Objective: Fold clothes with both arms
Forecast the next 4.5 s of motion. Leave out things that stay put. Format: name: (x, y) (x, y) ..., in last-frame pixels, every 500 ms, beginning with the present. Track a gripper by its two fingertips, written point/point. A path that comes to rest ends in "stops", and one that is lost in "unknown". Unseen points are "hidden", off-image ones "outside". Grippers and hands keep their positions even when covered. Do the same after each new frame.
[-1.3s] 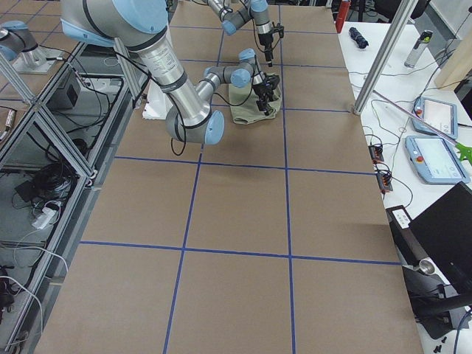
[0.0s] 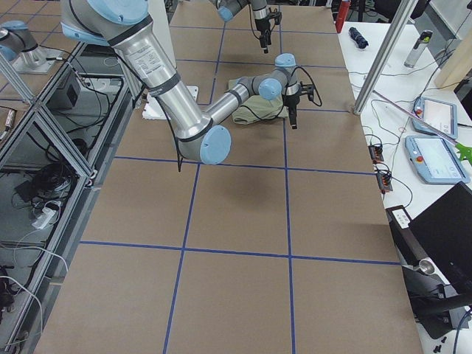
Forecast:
robot's left gripper: (269, 48)/(266, 56) (273, 23)/(268, 32) (267, 9)/(264, 17) outside/(261, 6) outside stops
robot's right gripper: (295, 116)/(295, 128) (294, 131)/(298, 145) (281, 178)/(286, 197) (261, 206)/(263, 229) (255, 212)/(255, 236) stops

